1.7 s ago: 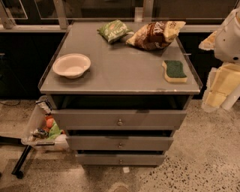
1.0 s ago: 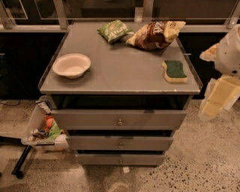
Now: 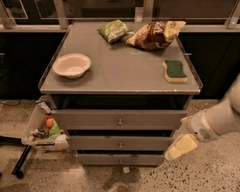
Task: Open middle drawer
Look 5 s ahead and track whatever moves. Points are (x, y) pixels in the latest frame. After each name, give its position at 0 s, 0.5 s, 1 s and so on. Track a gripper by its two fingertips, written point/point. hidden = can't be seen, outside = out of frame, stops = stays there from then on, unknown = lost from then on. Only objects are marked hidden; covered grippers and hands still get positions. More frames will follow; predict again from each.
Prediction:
robot gripper with yellow fingers: (181, 120)/(168, 156) (181, 126)/(165, 162) (175, 136)/(158, 171) (170, 141)/(151, 176) (169, 141)/(150, 176) (165, 144)/(148, 179) (162, 148)/(147, 181) (160, 150)/(147, 179) (155, 156)/(148, 171) (151, 160)/(149, 164) (151, 158)/(150, 160)

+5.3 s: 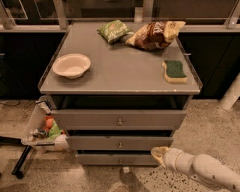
gray drawer with round knob: (120, 141) (120, 141) (120, 141) (120, 141) (120, 141) (120, 142) (120, 143) (120, 143) (120, 144) (120, 145) (120, 149)
robot gripper with yellow fingers: (152, 150)/(151, 152) (153, 139)/(152, 141) (152, 131)/(151, 133) (151, 130)/(150, 132) (150, 129)/(149, 131) (149, 130)/(148, 132) (149, 131)/(147, 132) (148, 131)/(147, 133) (148, 131)/(146, 133) (148, 133)/(147, 135) (149, 137)/(148, 139)

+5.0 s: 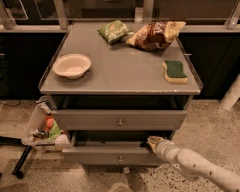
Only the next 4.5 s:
gray drawer with round knob: (120, 149) (120, 149) (120, 149) (119, 150) (119, 151) (119, 154) (119, 157) stops
robot gripper with yellow fingers: (149, 137)/(148, 139) (150, 137)/(148, 139) (150, 137)/(149, 140) (150, 139)/(148, 141) (150, 144)/(148, 146) (150, 147)/(148, 150) (151, 154)/(149, 157) (157, 153)/(155, 155) (164, 146)/(162, 148) (168, 139)/(166, 141)

